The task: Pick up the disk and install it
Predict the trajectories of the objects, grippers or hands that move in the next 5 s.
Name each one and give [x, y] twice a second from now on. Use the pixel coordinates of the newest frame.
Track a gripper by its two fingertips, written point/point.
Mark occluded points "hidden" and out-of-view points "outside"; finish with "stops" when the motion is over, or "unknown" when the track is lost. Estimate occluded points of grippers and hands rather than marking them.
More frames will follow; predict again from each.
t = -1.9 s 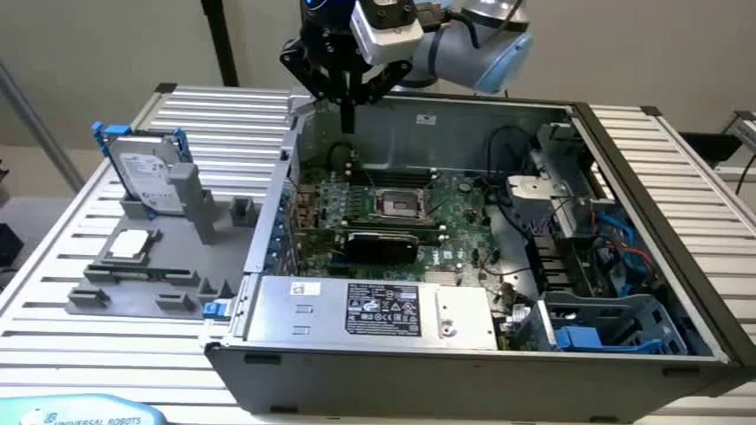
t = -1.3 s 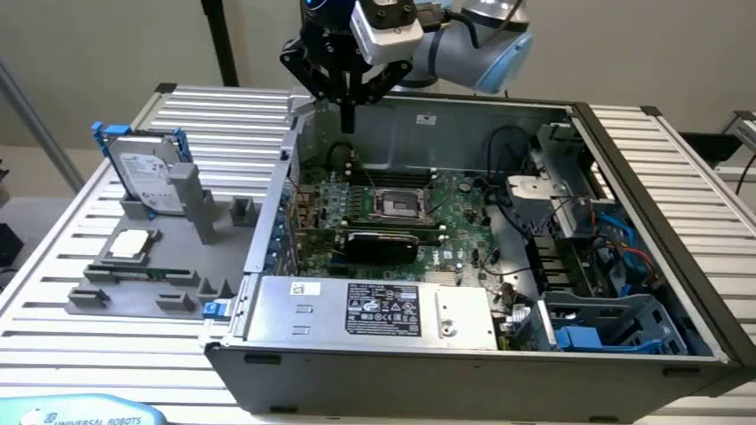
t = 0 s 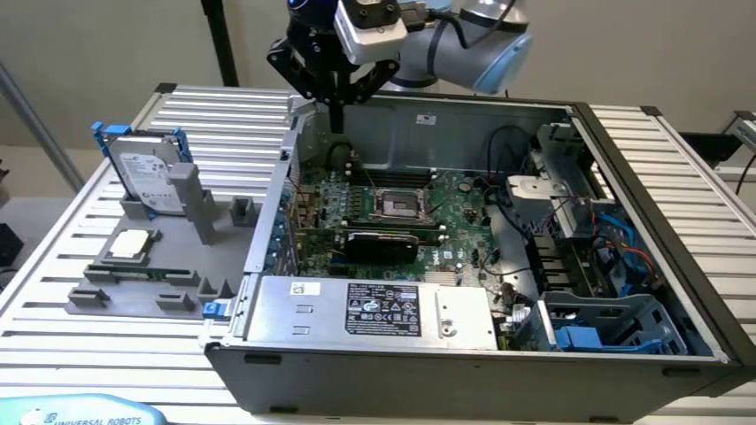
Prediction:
black robot gripper: [334, 132]/[340, 132] [313, 131]/[320, 131] [292, 130]/[299, 130] [272, 130]/[279, 130] [252, 129]/[259, 129] [231, 128]/[238, 128] [210, 126]/[217, 126] [190, 124]/[197, 123] [172, 118]/[180, 117] [156, 112]/[164, 111] [141, 108]/[149, 107]

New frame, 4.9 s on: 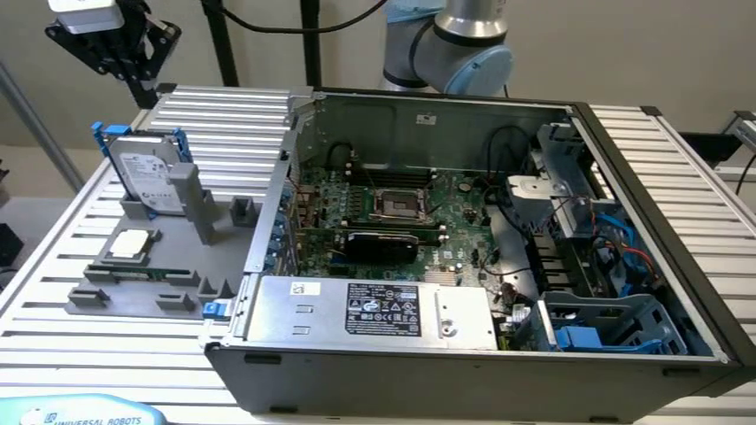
black robot gripper: [144, 109]/[152, 107] [128, 107]/[136, 106] [112, 105]/[121, 104] [97, 104]/[105, 103] [98, 97]/[105, 96] [97, 94]/[104, 92] [96, 94]/[103, 93] [96, 94]/[103, 93] [97, 95]/[105, 94] [102, 97]/[109, 95] [106, 98]/[114, 96]

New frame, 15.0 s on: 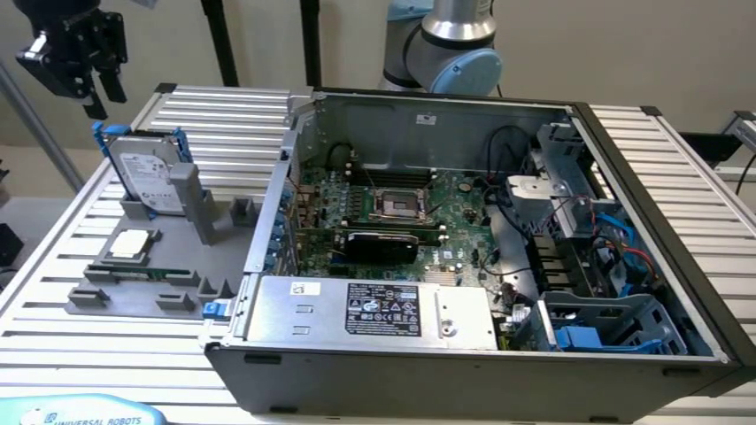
black robot gripper: [98, 118]/[118, 102] [100, 120]/[118, 103] [103, 124]/[119, 107] [106, 130]/[122, 112] [109, 135]/[124, 118] [112, 141]/[126, 123] [114, 146]/[128, 128] [117, 150]/[130, 132] [119, 155]/[132, 136] stops

